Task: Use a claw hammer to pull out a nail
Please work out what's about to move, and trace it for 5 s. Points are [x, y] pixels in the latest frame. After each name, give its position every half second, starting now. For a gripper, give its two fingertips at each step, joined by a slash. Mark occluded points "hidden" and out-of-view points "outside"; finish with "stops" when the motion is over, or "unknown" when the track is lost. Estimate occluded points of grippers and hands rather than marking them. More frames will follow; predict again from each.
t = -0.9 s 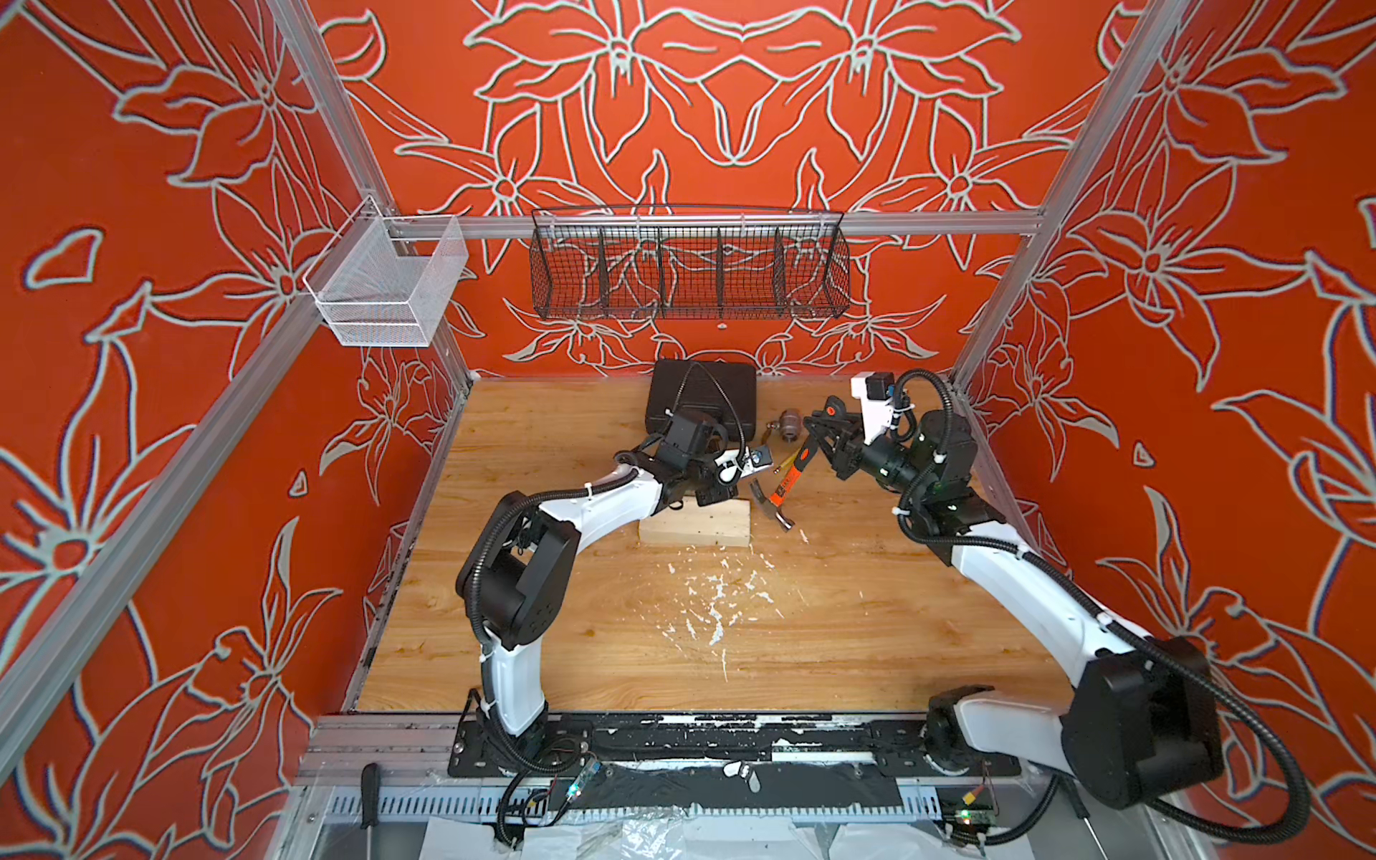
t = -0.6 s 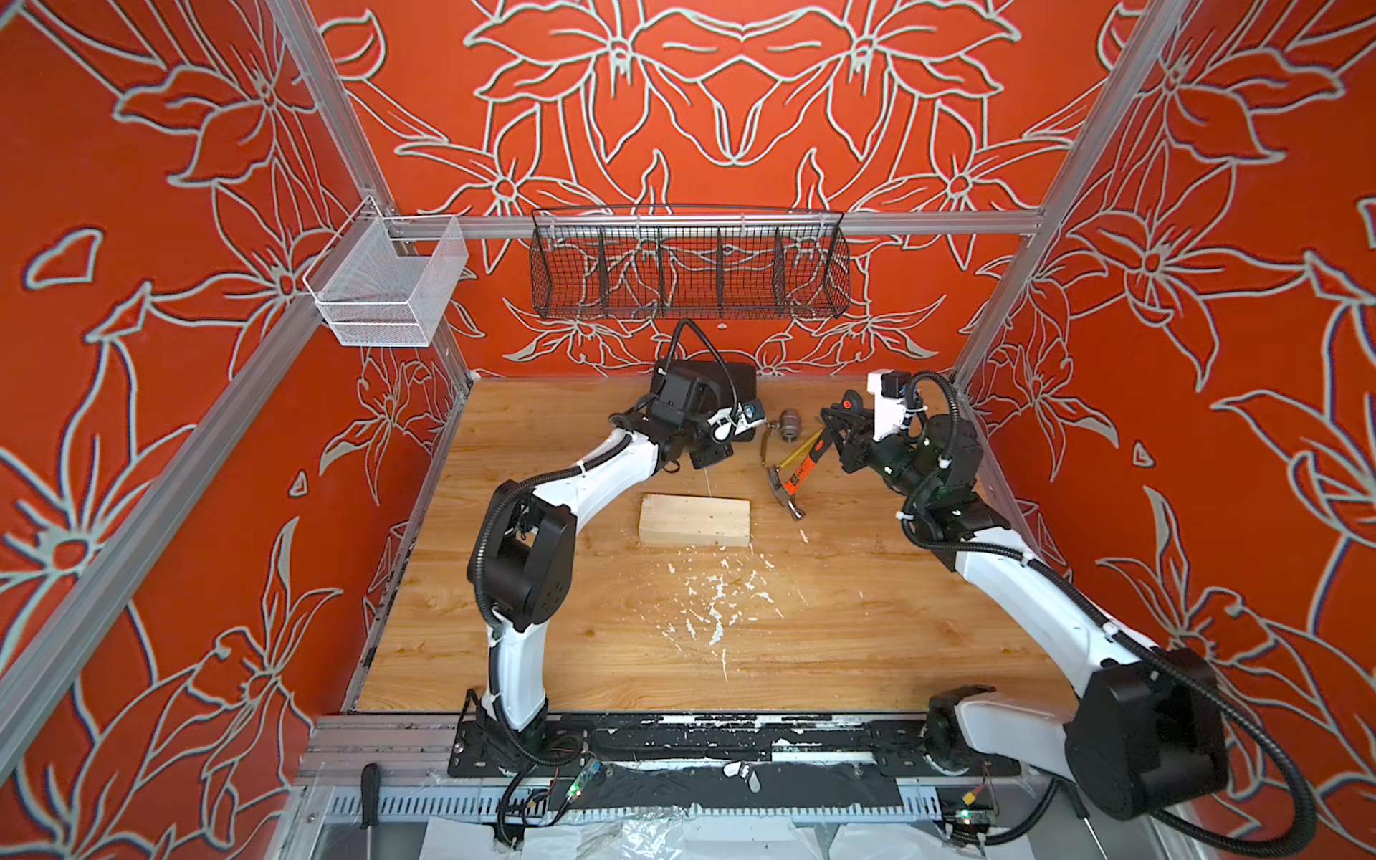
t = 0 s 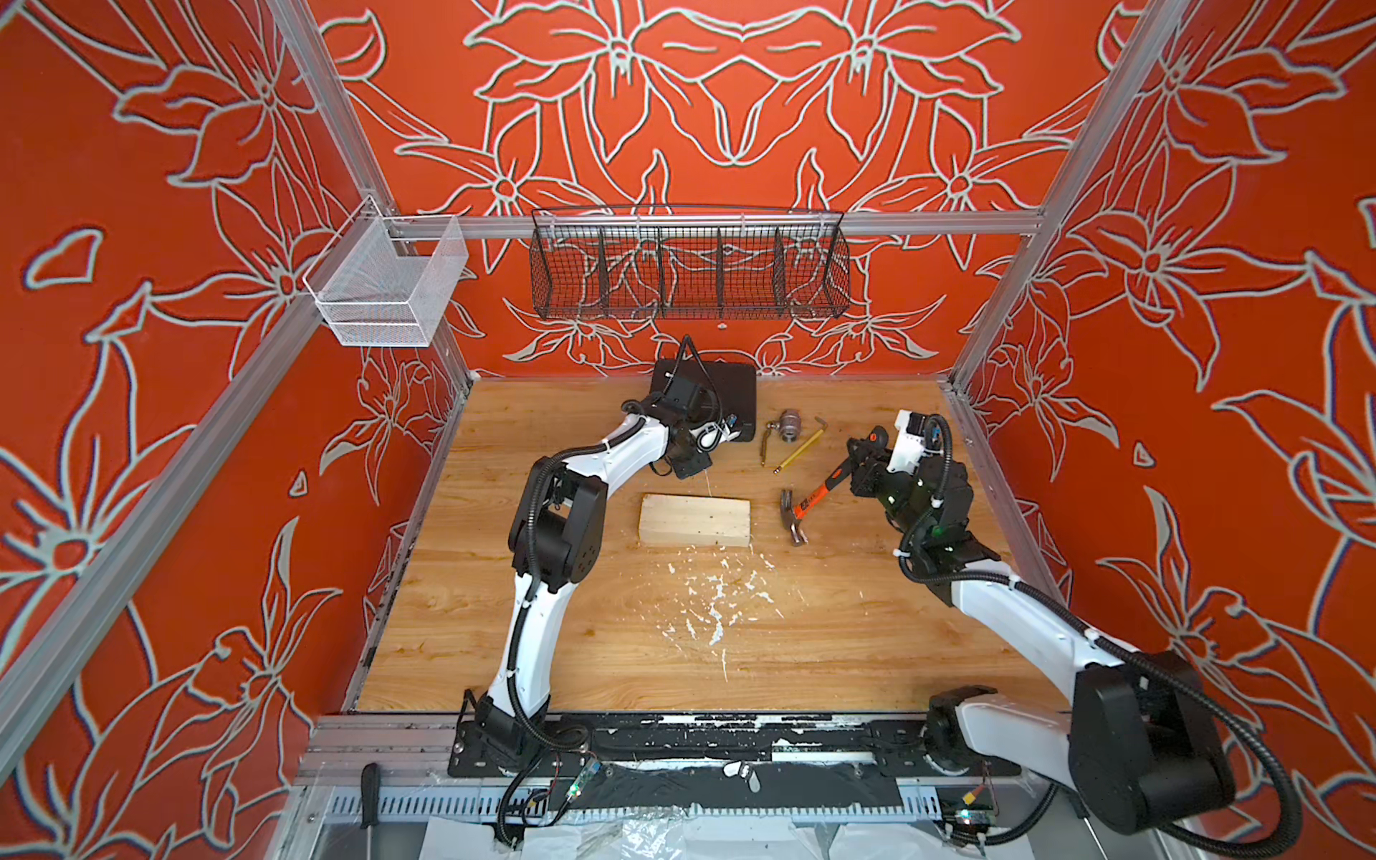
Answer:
claw hammer with orange and black handle: [828, 484] [832, 492] [841, 499] [853, 515] [854, 516] [830, 514] [827, 514] [823, 514] [823, 514] [823, 519] [825, 539]
robot's left gripper: [698, 458]/[698, 458] [652, 467]/[653, 467] [612, 493]/[613, 493] [610, 525]/[611, 525] [611, 536]/[613, 536] [613, 536]/[614, 536] [613, 536]/[614, 536] [612, 536]/[616, 536] [605, 529]/[624, 529] [613, 481]/[635, 485] [624, 492]/[645, 496]
robot's right gripper: [851, 437]/[858, 438] [865, 452]/[872, 454] [884, 466]/[889, 470] [900, 488]/[905, 494] [901, 490]/[905, 496] [883, 491]/[885, 498] [879, 494]/[880, 502] [876, 502]/[877, 510] [877, 502]/[877, 510] [877, 504]/[878, 513] [880, 524]/[885, 542]

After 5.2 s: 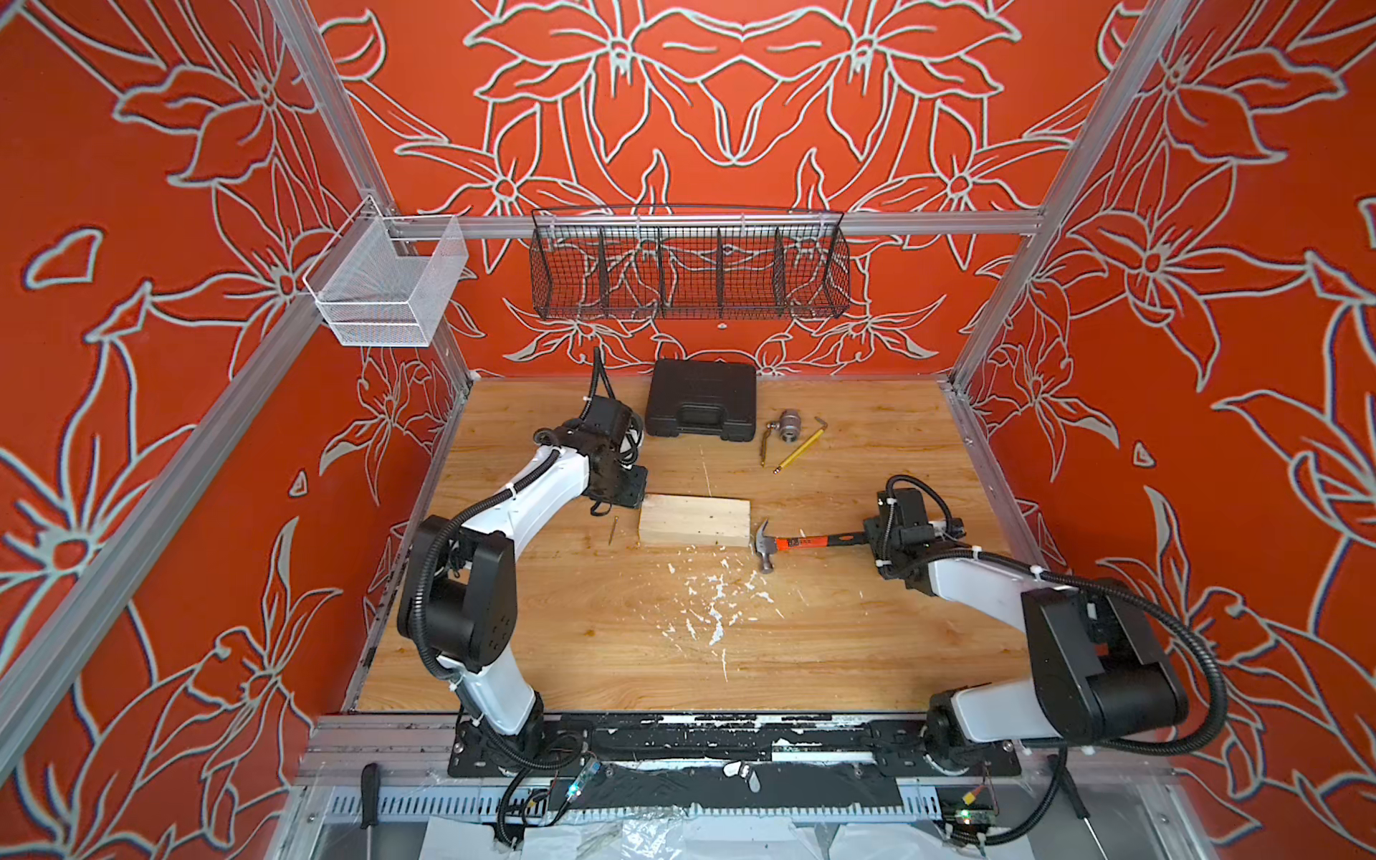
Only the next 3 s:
robot's left gripper: [622, 493]/[643, 497] [598, 477]/[622, 479] [509, 526]/[543, 518] [521, 525]/[569, 517] [540, 514]/[588, 511] [539, 514]/[587, 512] unknown
robot's right gripper: [881, 519]/[888, 545] [899, 485]/[930, 529] [888, 485]/[942, 495] [874, 498]/[927, 500] stops

